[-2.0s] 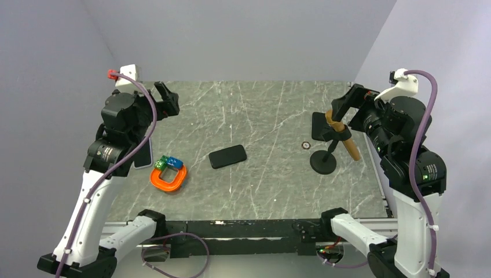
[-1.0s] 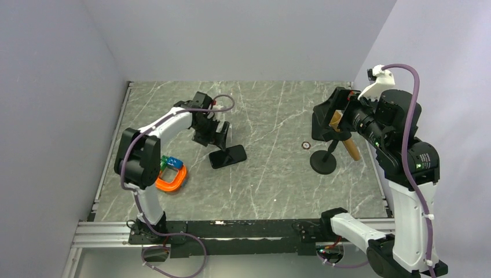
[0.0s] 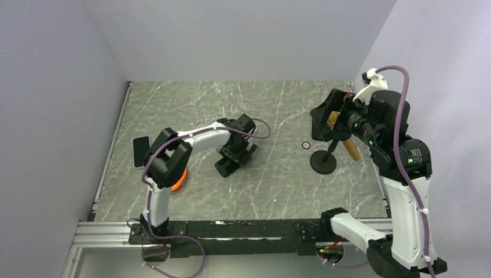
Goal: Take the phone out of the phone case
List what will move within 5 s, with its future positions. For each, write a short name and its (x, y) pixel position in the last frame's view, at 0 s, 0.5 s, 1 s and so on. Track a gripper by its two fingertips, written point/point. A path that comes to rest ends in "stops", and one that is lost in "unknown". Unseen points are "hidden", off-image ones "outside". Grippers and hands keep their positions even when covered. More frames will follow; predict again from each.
dark blue phone: (233, 162) (229, 165) (222, 158) (220, 149) (229, 139) (246, 126) (263, 113) (267, 107) (268, 108) (268, 106) (266, 99)
black phone case: (233, 162) (229, 165) (222, 158) (220, 149) (229, 139) (246, 126) (263, 113) (267, 107) (268, 108) (268, 106) (266, 99)
robot's left gripper: (225, 157)/(241, 167) (225, 159)/(239, 167) (213, 153)/(230, 159) (210, 145)/(227, 148) (212, 145)/(229, 149) (214, 145)/(231, 149) (208, 130)/(225, 130) (239, 122)/(241, 121) (246, 123)/(247, 123) (249, 121)/(249, 121) (247, 116)/(247, 116)
robot's right gripper: (312, 111)/(337, 116) (313, 111)/(338, 117) (306, 109)/(330, 115) (264, 113)/(283, 116) (229, 136)/(244, 139) (224, 141)/(225, 141) (265, 109)/(266, 110) (272, 101)/(272, 102) (273, 101)/(272, 102) (272, 99)/(272, 100) (272, 91)/(271, 92)

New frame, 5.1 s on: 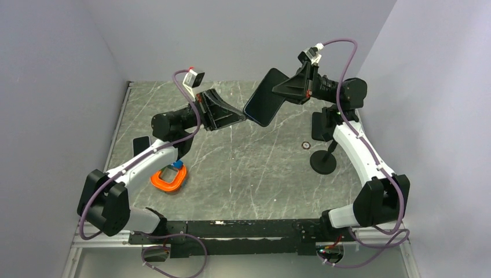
dark blue phone: (266, 98) (264, 92) (262, 82) (261, 87) (257, 90) (255, 88) (253, 87) (258, 88) (258, 94) stops
black phone case: (266, 98) (264, 92) (262, 82) (261, 87) (257, 90) (255, 88) (253, 87) (258, 88) (258, 94) stops
robot's left gripper: (247, 115)/(246, 116) (255, 115)/(254, 115) (251, 120)/(252, 125) (253, 114)/(256, 116) (254, 114)/(254, 114) (250, 115)/(250, 115) (250, 110)/(250, 110) (230, 120)/(235, 126) (236, 114)/(236, 115) (239, 112)/(239, 112) (242, 111)/(242, 110)
robot's right gripper: (272, 89)/(271, 91) (269, 86)/(268, 87) (269, 76)/(268, 77) (267, 80)/(267, 82) (264, 84)/(263, 86) (262, 87)/(261, 89) (263, 79)/(262, 81) (265, 81)/(264, 82) (264, 87)/(264, 88) stops

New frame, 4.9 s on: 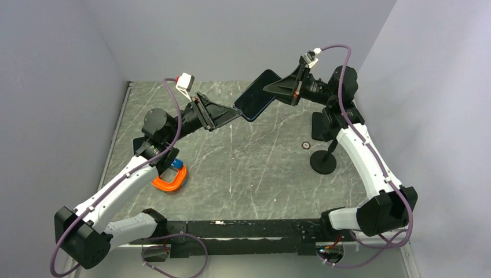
dark blue phone: (259, 95) (256, 103) (252, 105) (242, 96) (232, 89) (229, 89) (220, 89) (215, 88) (223, 98) (213, 120) (205, 121)
black phone case: (259, 95) (256, 103) (252, 105) (242, 96) (232, 89) (229, 89) (220, 89) (216, 88) (226, 85) (246, 107) (250, 108)
robot's left gripper: (242, 111)/(242, 110) (243, 119)/(244, 118) (247, 124)/(247, 124) (243, 115)/(243, 115) (233, 102)/(233, 102) (232, 102)/(231, 102) (228, 102)/(228, 102) (230, 109)/(230, 109) (231, 114)/(231, 114) (217, 139)/(217, 139) (208, 132)/(209, 132)
robot's right gripper: (264, 89)/(263, 90) (258, 95)/(258, 96) (253, 102)/(253, 102) (246, 112)/(249, 115) (248, 113)/(250, 115) (240, 112)/(241, 113) (231, 108)/(231, 108) (227, 94)/(228, 94) (237, 97)/(238, 98) (256, 117)/(257, 117) (258, 117)/(260, 117)

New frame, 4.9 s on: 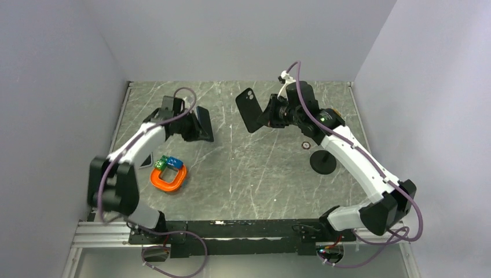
dark blue phone: (204, 124) (213, 100) (215, 98) (215, 99) stops
black phone case: (249, 110) (254, 92) (245, 88) (244, 92) (244, 97) stops
phone in lilac case: (143, 152) (143, 152) (143, 152) (143, 152) (143, 152) (143, 152) (143, 152) (142, 152) (140, 152) (134, 148) (190, 126)
robot's left gripper: (207, 138)/(208, 137) (214, 112)/(214, 112) (217, 109)/(217, 109) (204, 111)/(210, 108) (177, 110)/(193, 105) (134, 140)/(154, 132) (130, 152)/(151, 145) (133, 155)/(153, 149) (136, 154)/(150, 150) (125, 149)/(141, 144) (182, 126)/(195, 117)
robot's right gripper: (260, 120)/(261, 120) (260, 100)/(261, 100) (250, 94)/(252, 95) (247, 103)/(248, 103) (245, 106)/(254, 109) (237, 110)/(255, 110) (242, 129)/(260, 127) (240, 131)/(257, 129) (245, 132)/(263, 130) (249, 132)/(266, 130) (253, 128)/(271, 128)

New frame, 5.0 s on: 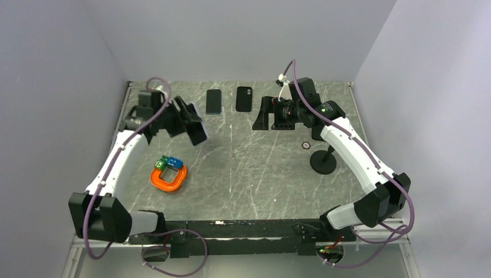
phone in lilac case: (195, 124) (228, 137) (244, 130) (265, 128) (254, 148) (246, 169) (241, 175) (235, 148) (234, 129) (237, 115) (250, 102)
robot's left gripper: (188, 129)/(200, 120) (227, 143)/(232, 128) (242, 138)/(244, 120) (217, 133)/(228, 114) (212, 139)/(229, 136) (235, 154)/(242, 162) (238, 174)/(237, 176) (233, 156)/(233, 156) (234, 126)/(234, 126) (232, 125)/(229, 123) (230, 121)/(227, 121)
robot's right gripper: (253, 128)/(271, 128) (251, 135)/(267, 133) (247, 134)/(252, 133) (271, 132)/(274, 132) (258, 151)/(260, 151) (252, 170)/(253, 170) (249, 175)/(249, 174) (247, 156)/(254, 151) (242, 124)/(246, 126) (242, 108)/(243, 109) (257, 96)/(257, 97)

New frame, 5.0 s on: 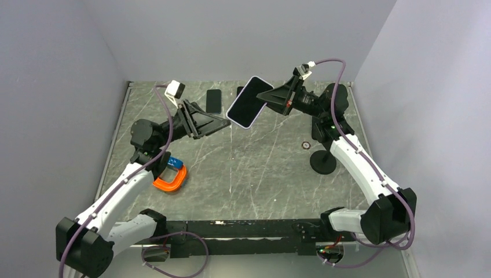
phone in lilac case: (250, 102) (251, 104) (251, 102) (253, 98) (254, 92) (251, 91) (255, 85) (250, 87) (246, 91) (246, 92) (242, 93)
robot's left gripper: (230, 121)/(227, 121) (233, 116)/(232, 116) (233, 118)/(232, 118) (234, 116)/(234, 116) (235, 113)/(235, 114) (238, 107)/(239, 111) (247, 115)/(248, 124) (254, 113)/(255, 116) (250, 117)/(251, 117) stops
robot's right gripper: (257, 96)/(257, 98) (257, 96)/(256, 97) (257, 95)/(256, 96) (259, 90)/(258, 92) (260, 85)/(259, 87) (256, 80)/(255, 82) (262, 76)/(261, 77) (258, 79)/(257, 81) (254, 84)/(254, 85) (254, 87)/(253, 89) (250, 85)/(249, 88)

